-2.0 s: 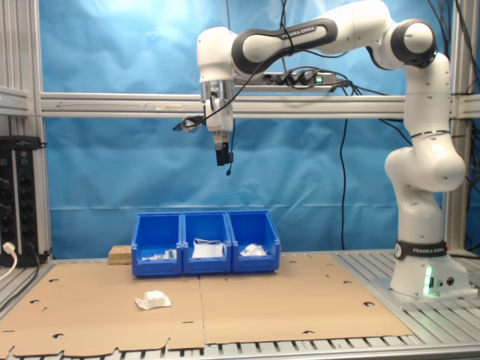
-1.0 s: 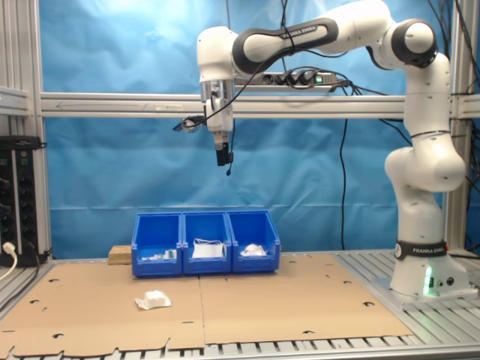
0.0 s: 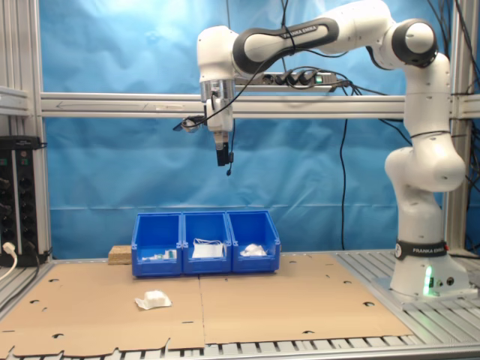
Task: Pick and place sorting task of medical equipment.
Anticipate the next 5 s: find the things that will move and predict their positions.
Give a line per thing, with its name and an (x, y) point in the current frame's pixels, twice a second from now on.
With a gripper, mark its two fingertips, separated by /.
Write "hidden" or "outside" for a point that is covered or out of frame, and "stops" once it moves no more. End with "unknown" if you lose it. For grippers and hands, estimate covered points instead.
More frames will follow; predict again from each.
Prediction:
gripper: (225, 164)/(221, 166) (220, 163)/(216, 165) (204, 169)/(198, 170) (195, 173)/(188, 174) (185, 198)/(178, 200) (179, 242)/(170, 246) (164, 259)/(154, 263) (157, 273)/(147, 278) (163, 288)/(152, 294) (162, 291)/(151, 297) (158, 293)/(147, 299)

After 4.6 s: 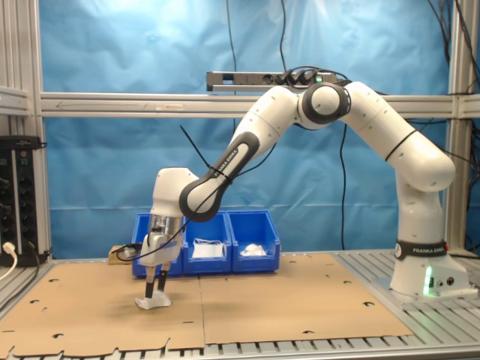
white wrapped gauze packet: (153, 300) (153, 300) (152, 300) (152, 299) (152, 299) (152, 299) (150, 298) (156, 277) (186, 242) (230, 205) (251, 204)
gripper: (160, 291)/(149, 297) (158, 294)/(147, 300) (158, 297)/(147, 303) (158, 297)/(147, 303) (158, 297)/(147, 303) (158, 298)/(148, 304) (153, 299)/(150, 300) (157, 289)/(155, 290) (180, 228)/(178, 228) (233, 196)/(231, 197) (256, 206)/(254, 207)

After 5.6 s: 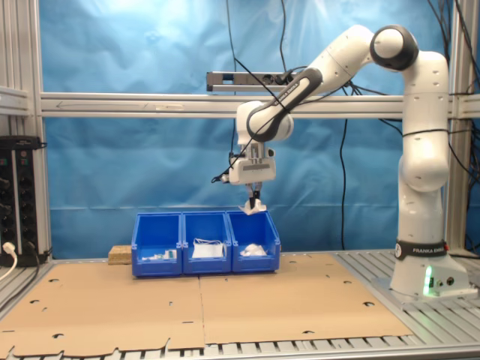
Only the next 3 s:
white wrapped gauze packet: (253, 207) (251, 209) (251, 223) (252, 237) (252, 250) stops
gripper: (256, 208)/(254, 208) (253, 210)/(251, 210) (252, 210)/(249, 210) (251, 209)/(249, 210) (255, 208)/(244, 210) (247, 197)/(232, 199) (227, 174)/(214, 175)

